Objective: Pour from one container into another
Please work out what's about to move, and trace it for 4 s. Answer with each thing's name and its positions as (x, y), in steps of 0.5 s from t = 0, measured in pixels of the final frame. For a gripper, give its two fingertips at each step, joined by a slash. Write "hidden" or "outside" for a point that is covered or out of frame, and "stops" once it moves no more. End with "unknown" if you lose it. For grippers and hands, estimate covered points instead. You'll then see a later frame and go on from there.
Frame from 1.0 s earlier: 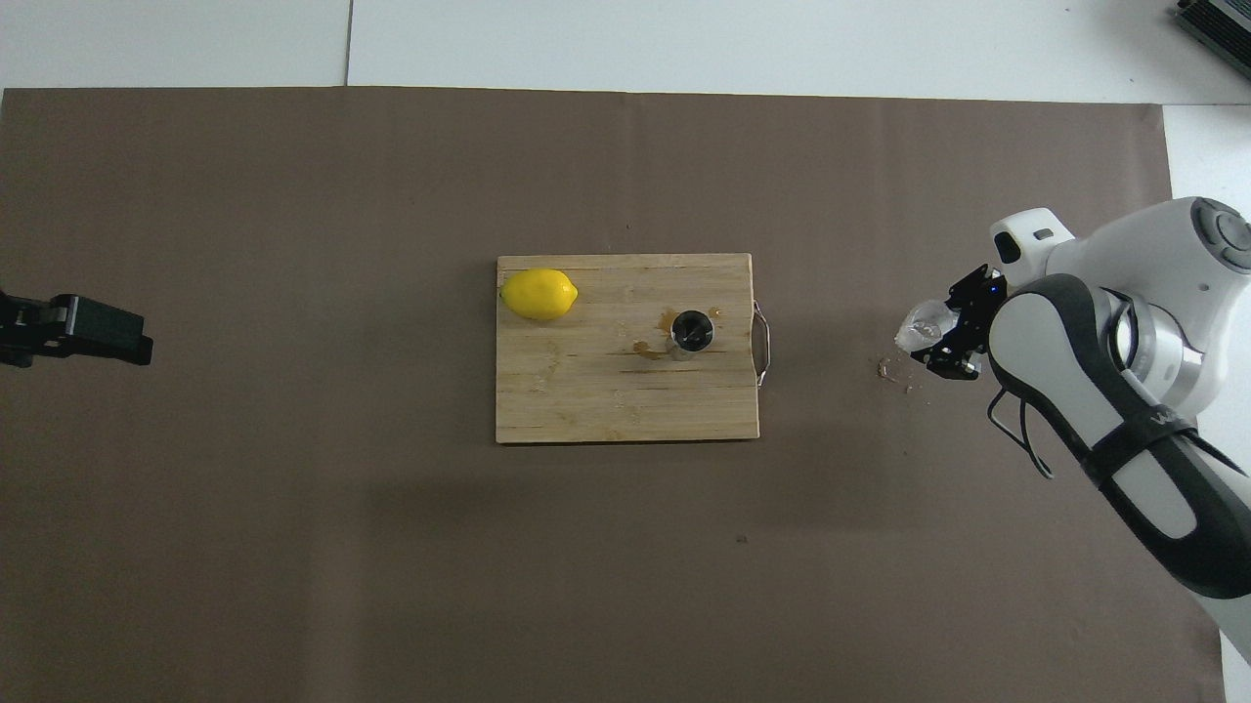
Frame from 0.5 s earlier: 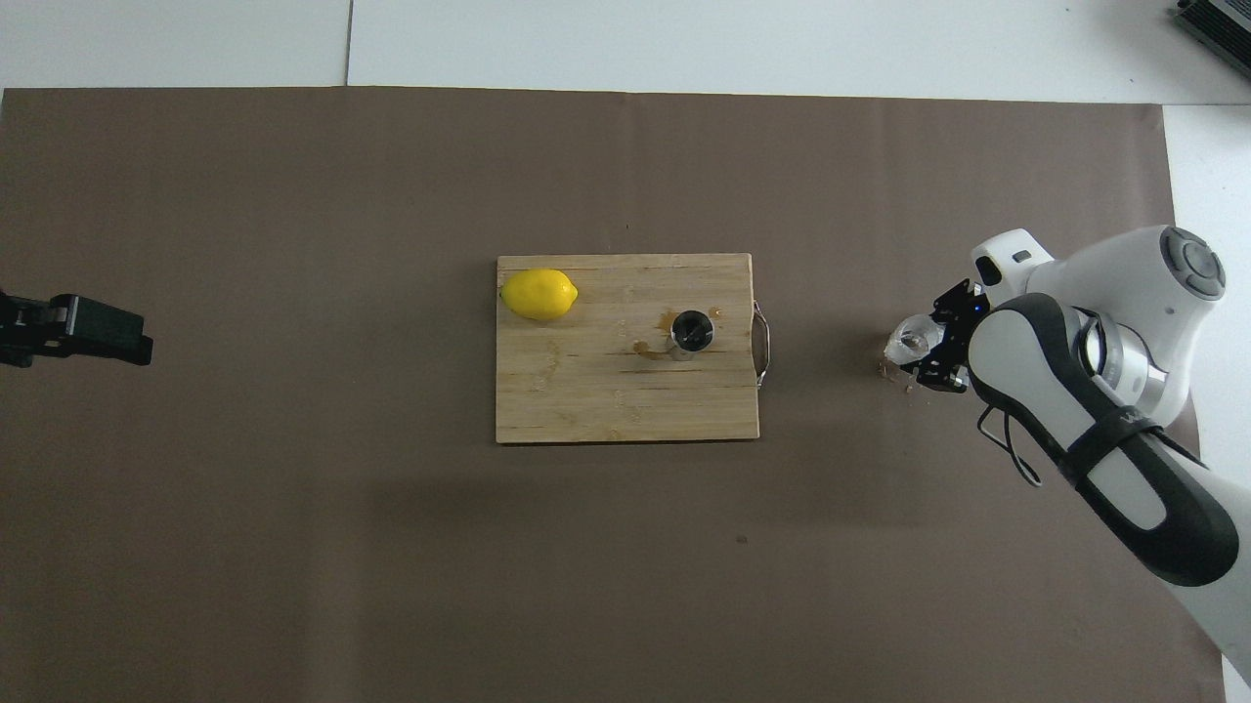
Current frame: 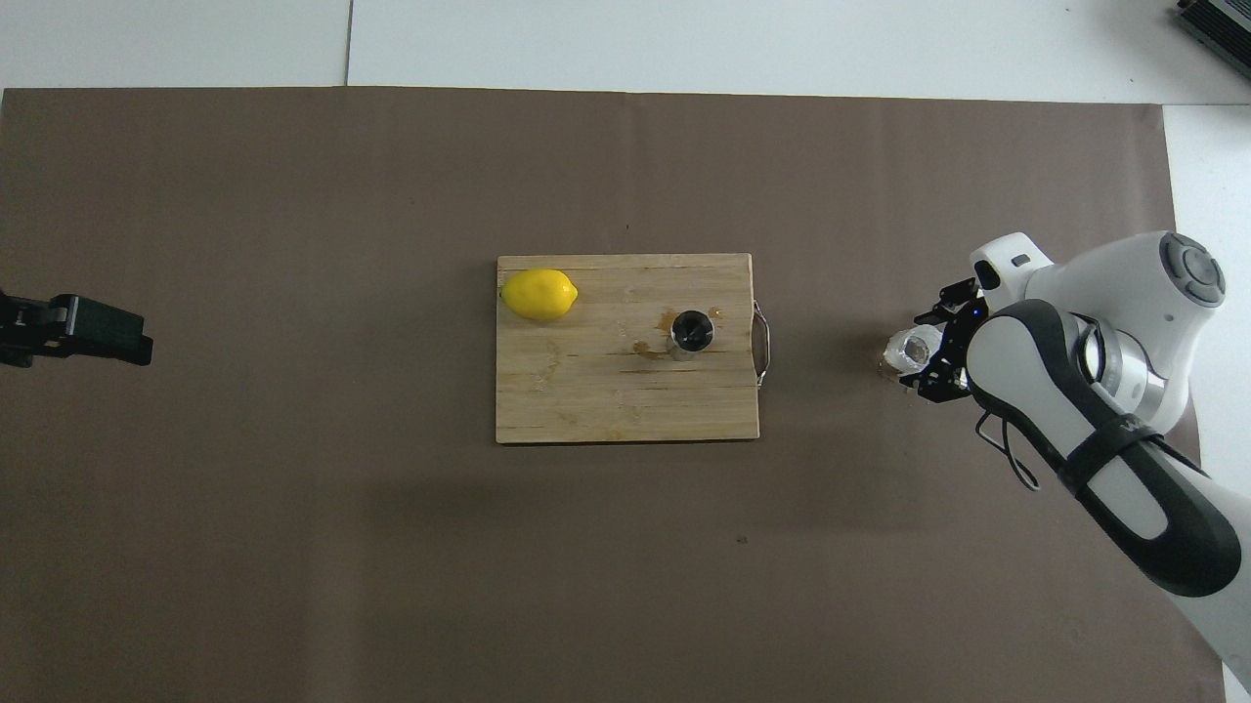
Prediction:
robot's right gripper: (916, 324)/(904, 378) (933, 307)/(911, 369) (995, 292)/(950, 350) (1055, 257)/(981, 293) (1066, 279)/(972, 279) (1112, 318)/(1008, 311) (1106, 316)/(1001, 310) (1112, 325)/(1008, 316) (1121, 325)/(1017, 316)

